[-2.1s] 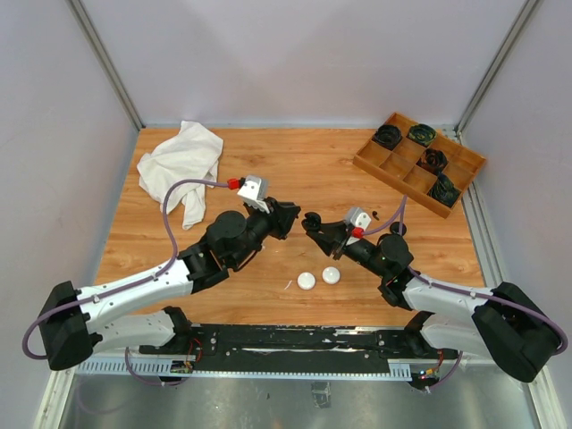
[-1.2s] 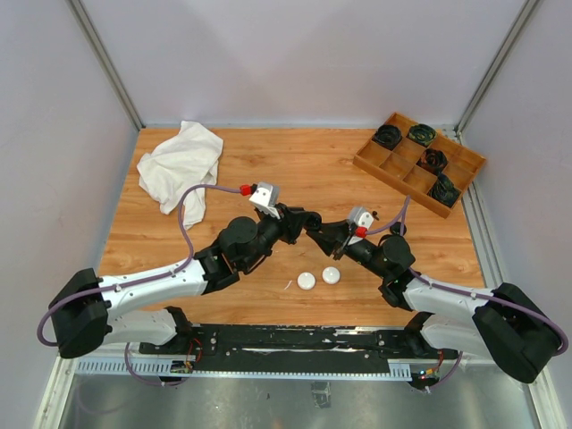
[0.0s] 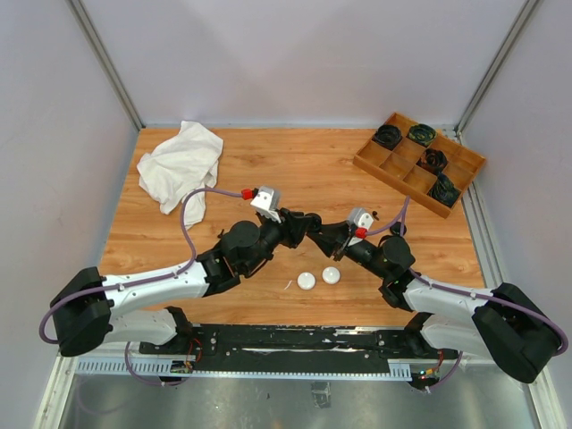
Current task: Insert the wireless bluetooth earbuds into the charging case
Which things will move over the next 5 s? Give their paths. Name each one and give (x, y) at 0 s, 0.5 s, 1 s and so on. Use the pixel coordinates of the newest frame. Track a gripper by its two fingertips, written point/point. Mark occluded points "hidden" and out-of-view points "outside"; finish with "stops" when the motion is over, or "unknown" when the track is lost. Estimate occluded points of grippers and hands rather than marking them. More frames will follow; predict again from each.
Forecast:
robot's left gripper: (303, 213)/(312, 216) (286, 210)/(305, 215) (241, 208)/(261, 205) (217, 221)/(239, 215) (217, 228)/(239, 223) (223, 231)/(244, 227) (224, 237)/(244, 233) (221, 235)/(241, 229) (214, 246)/(231, 236) (219, 240)/(235, 231) (226, 235)/(241, 229)

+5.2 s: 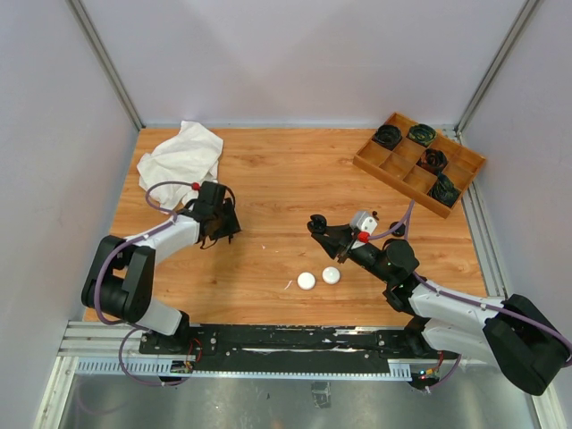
robot's left gripper: (225, 233)/(238, 228) (226, 234)/(236, 232) (228, 234)/(236, 233) (230, 234)/(236, 234) (232, 237)/(236, 237) (241, 233)/(244, 232) (268, 211)/(272, 211) (291, 200)/(295, 200) (307, 202)/(310, 203) (313, 206)/(317, 207) (316, 209)/(320, 211)

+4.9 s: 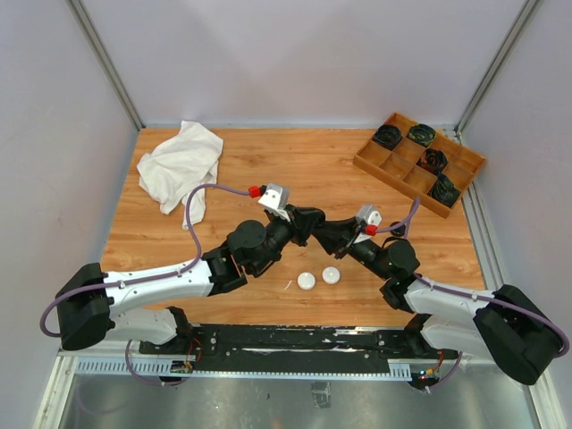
black round charging case: (316, 219) (317, 219) (317, 219) (317, 218) (317, 218) (317, 218) (316, 218) (314, 221) (307, 224) (304, 228) (300, 236)
robot's left gripper: (316, 209)/(319, 211) (316, 209)/(320, 211) (317, 211)/(320, 213) (317, 215)/(321, 217) (315, 218)/(325, 223) (319, 223)/(332, 231) (308, 214)/(325, 224) (288, 205)/(307, 217) (296, 214)/(308, 228) (300, 218)/(309, 232) (287, 208)/(299, 221)
robot's right gripper: (310, 226)/(314, 221) (310, 226)/(314, 221) (310, 226)/(314, 221) (310, 227)/(314, 222) (311, 226)/(315, 221) (311, 226)/(316, 220) (312, 225)/(316, 220) (308, 230)/(312, 224) (301, 234)/(304, 227) (298, 236)/(301, 230) (298, 241)/(300, 235)

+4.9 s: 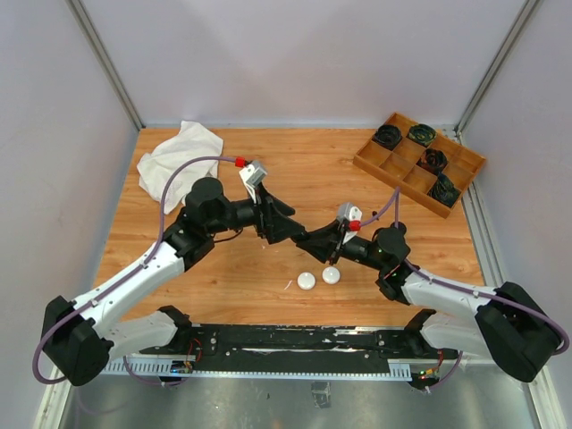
black round charging case: (299, 235) (304, 243) (309, 251) (309, 257) stops
black round charging case: (398, 229) (398, 229) (398, 229) (398, 229) hidden hidden (397, 229) (395, 229) (385, 223) (358, 218) (323, 219)
robot's left gripper: (294, 212)/(304, 226) (234, 206)/(261, 210) (208, 196)/(240, 201) (203, 200)/(235, 205) (201, 198)/(233, 204) (198, 200)/(230, 206) (201, 202)/(233, 208) (205, 204)/(236, 210) (214, 207)/(244, 214) (233, 210)/(258, 214) (254, 216)/(272, 218)
robot's right gripper: (297, 242)/(300, 235) (307, 244)/(311, 240) (309, 256)/(313, 254) (307, 263)/(315, 260) (316, 251)/(333, 244) (369, 226)/(395, 225) (388, 224)/(412, 229) (388, 225)/(405, 229) (383, 222)/(399, 225) (349, 208)/(364, 205) (310, 218)/(322, 206)

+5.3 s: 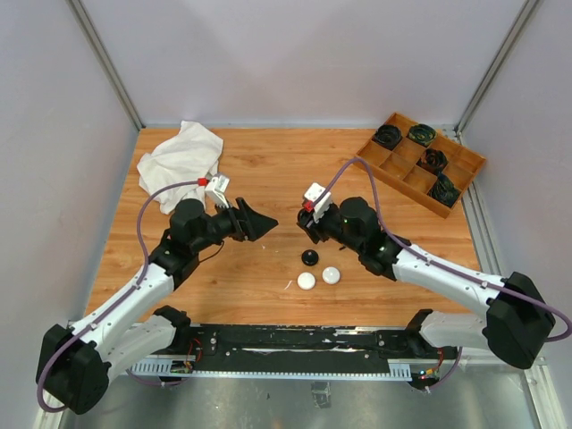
black round charging case: (305, 220) (291, 225) (286, 227) (285, 226) (285, 225) (293, 231) (301, 239) (303, 241) (300, 242) (297, 242) (293, 240)
robot's left gripper: (262, 219)/(276, 221) (270, 220)/(279, 221) (278, 226)/(286, 227) (284, 225)/(288, 227) (280, 223)/(285, 227) (290, 231)/(293, 238) (297, 238)/(298, 245) (298, 240)/(299, 248) (297, 240)/(299, 249) (287, 234)/(293, 254) (292, 235)/(297, 251)
robot's right gripper: (298, 222)/(308, 208) (283, 231)/(291, 215) (279, 232)/(287, 216) (280, 234)/(287, 216) (288, 243)/(295, 216) (307, 248)/(311, 219) (306, 248)/(305, 227) (302, 250)/(301, 235) (301, 246)/(301, 239) (301, 243)/(300, 236) (297, 241)/(297, 234)

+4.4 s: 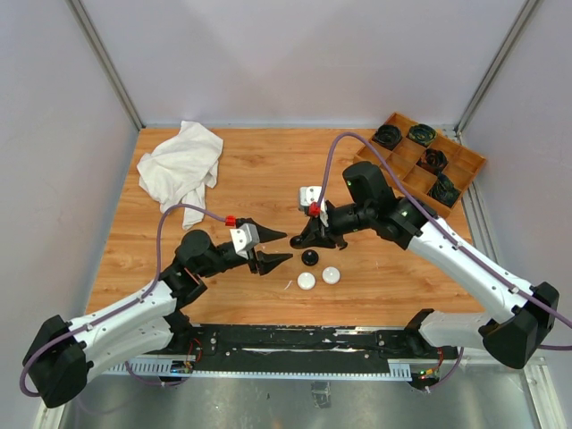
black round charging case: (298, 242) (293, 240) (294, 240) (295, 243) (294, 247) (290, 250) (284, 250) (281, 250) stops
robot's left gripper: (286, 235)/(293, 254) (291, 235)/(297, 252) (295, 240)/(297, 248) (295, 241)/(296, 249) (293, 250)/(295, 258) (287, 251)/(289, 259) (281, 250)/(283, 258) (275, 251)/(278, 259) stops
robot's right gripper: (301, 243)/(301, 237) (298, 241)/(297, 234) (297, 242)/(297, 235) (298, 242)/(298, 234) (300, 238)/(300, 227) (302, 235)/(305, 217) (321, 229)/(333, 217) (335, 236)/(347, 232) (342, 245)/(352, 243) (340, 244)/(348, 243) (338, 243)/(349, 241)

